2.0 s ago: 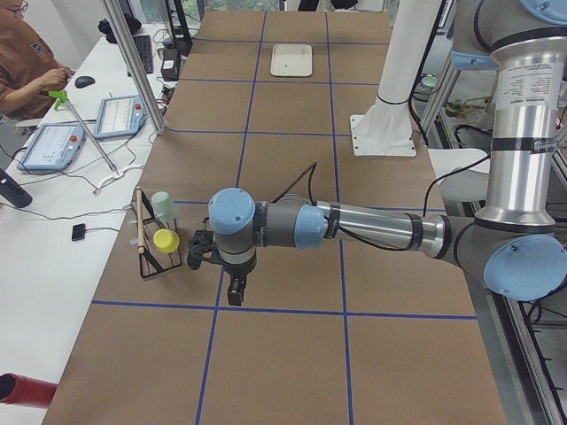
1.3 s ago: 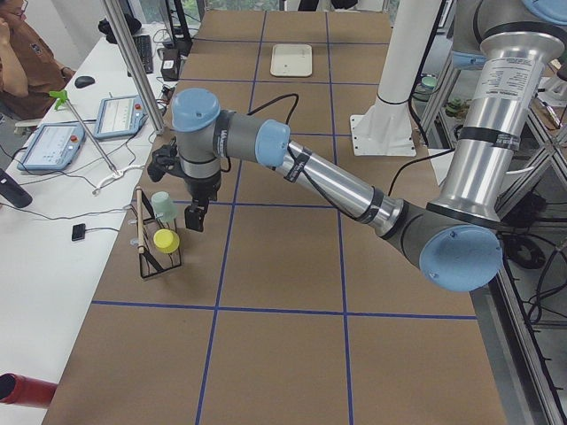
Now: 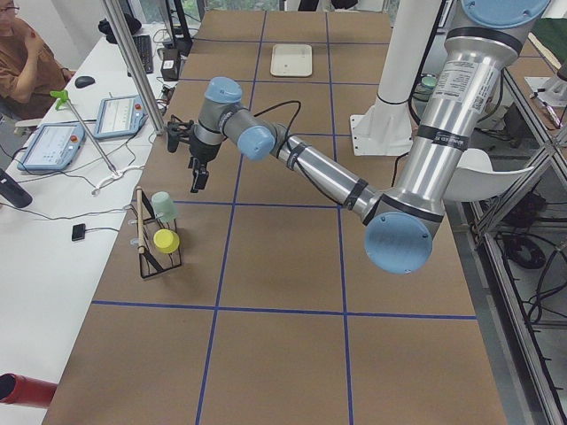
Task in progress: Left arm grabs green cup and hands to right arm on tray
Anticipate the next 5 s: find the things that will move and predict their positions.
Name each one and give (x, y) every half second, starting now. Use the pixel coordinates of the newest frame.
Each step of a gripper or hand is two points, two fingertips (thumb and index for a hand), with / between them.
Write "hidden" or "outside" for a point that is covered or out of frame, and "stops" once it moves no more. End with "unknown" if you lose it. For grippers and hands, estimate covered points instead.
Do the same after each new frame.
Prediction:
pale green cup: (164, 206) (164, 206) (164, 206) (164, 206) (164, 206) (164, 206) (163, 206) (155, 194) (151, 176) (151, 155) (151, 134)
human hand on the left: (29, 35)/(31, 30) (21, 17)/(22, 11) (56, 59)/(60, 58) (68, 74)/(74, 75) (68, 74)/(74, 75) (63, 82)/(70, 83) (57, 93)/(63, 93) stops
robot's left gripper: (194, 192)/(192, 170) (176, 182)/(171, 163) (170, 191)/(166, 174) (169, 202)/(165, 185) (167, 205)/(163, 189) (165, 208)/(161, 191) (164, 208)/(160, 193) (156, 200)/(153, 188) (140, 181)/(138, 168) (125, 157)/(122, 142) (152, 141)/(145, 125)
robot's right gripper: (285, 2)/outside (285, 2)/outside (285, 2)/outside (285, 2)/outside (285, 2)/outside (285, 2)/outside (285, 2)/outside (285, 2)/outside (285, 2)/outside outside outside

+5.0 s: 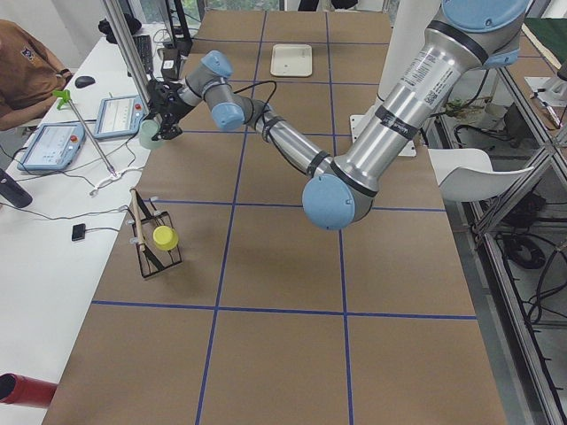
pale green cup: (151, 134) (182, 119) (207, 101) (218, 78) hidden hidden hidden hidden hidden hidden hidden
human hand on the left: (56, 95)/(62, 95) (56, 96)/(62, 96) (53, 99)/(59, 100) (45, 106)/(50, 109) (41, 109)/(46, 113) (41, 108)/(47, 113) (42, 108)/(47, 113) (39, 107)/(45, 113) (41, 106)/(46, 110) (45, 103)/(51, 105) (50, 100)/(56, 100)
human hand on the right: (65, 78)/(67, 83) (63, 78)/(66, 83) (61, 80)/(63, 85) (59, 85)/(59, 91) (58, 87)/(57, 93) (59, 86)/(58, 92) (59, 85)/(58, 91) (59, 85)/(58, 91) (60, 85)/(60, 91) stops
robot's left gripper: (152, 141)/(145, 125) (192, 127)/(183, 110) (213, 110)/(202, 93) (225, 87)/(212, 70) (243, 76)/(230, 61) (274, 58)/(262, 43) (276, 46)/(262, 33) (274, 44)/(260, 32) (274, 44)/(260, 32) stops
robot's right gripper: outside (255, 13)/(256, 9) (247, 24)/(249, 25) (246, 25)/(250, 35) (254, 18)/(258, 38) (264, 18)/(268, 41) (270, 23)/(273, 46) (272, 25)/(275, 48) (276, 30)/(279, 52) (277, 34)/(278, 55) (272, 35)/(272, 54)

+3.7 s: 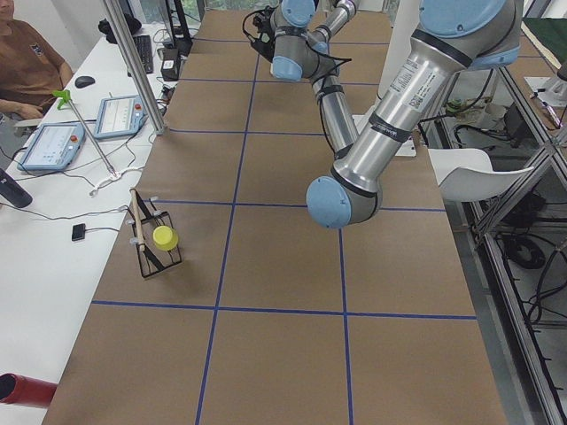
human hand on the left: (38, 107)/(43, 113) (43, 104)/(48, 108) (47, 102)/(53, 103) stops
robot's left gripper: (274, 44)/(260, 32) (275, 45)/(261, 32) (276, 45)/(262, 33) (281, 47)/(267, 35) stops
robot's right gripper: (273, 27)/(276, 49) (279, 32)/(281, 54) (274, 35)/(274, 55) (272, 35)/(272, 54) (272, 36)/(272, 55) (273, 37)/(273, 55) stops

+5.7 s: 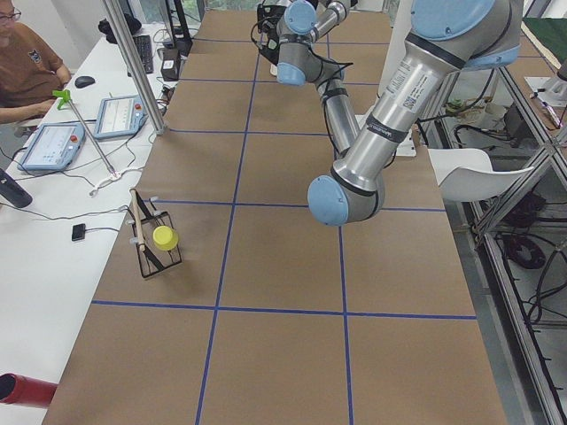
pale green cup: hidden hidden hidden hidden (242, 42) (243, 41) (245, 39) (256, 37) (275, 37) (282, 43) (289, 50)
human hand on the left: (51, 101)/(57, 102) (42, 104)/(46, 109) (37, 106)/(40, 114) (38, 107)/(42, 114) (40, 108)/(45, 113) stops
human hand on the right: (60, 87)/(58, 93) (49, 97)/(50, 104) (42, 105)/(44, 112) (42, 105)/(44, 112) (42, 105)/(44, 112) outside outside outside outside outside outside
robot's left gripper: (284, 49)/(270, 38) (284, 49)/(270, 37) (288, 51)/(268, 34) (288, 51)/(268, 34) (285, 55)/(268, 35) (273, 79)/(262, 54) (245, 112)/(241, 88) (226, 156)/(232, 135) (231, 195)/(240, 174) (233, 200)/(242, 179) (233, 201)/(242, 180)
robot's right gripper: (276, 44)/(276, 49) (277, 46)/(277, 49) (277, 48)/(277, 48) (271, 47)/(271, 48) (245, 44)/(245, 45) (237, 38)/(237, 38) (239, 35)/(238, 35) (256, 29)/(255, 29) (275, 32)/(274, 32) (283, 41)/(282, 40) (286, 46)/(286, 45)

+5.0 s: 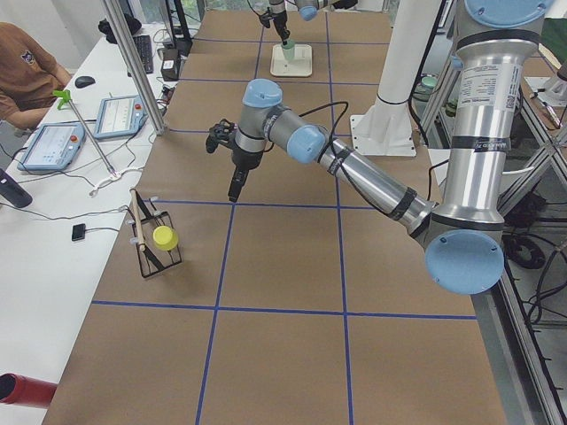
robot's left gripper: (233, 201)/(242, 180) (233, 200)/(242, 179) (232, 202)/(241, 180) (230, 236)/(244, 212) (249, 288)/(263, 260) (265, 316)/(274, 284) (268, 318)/(274, 284) (260, 320)/(267, 287) (257, 317)/(263, 284) stops
robot's right gripper: (286, 46)/(286, 45) (288, 48)/(285, 45) (288, 36)/(281, 29) (281, 21)/(275, 13) (278, 9)/(275, 3) (281, 3)/outside (287, 5)/outside (289, 5)/outside (290, 5)/(291, 0) (289, 3)/outside (287, 1)/outside

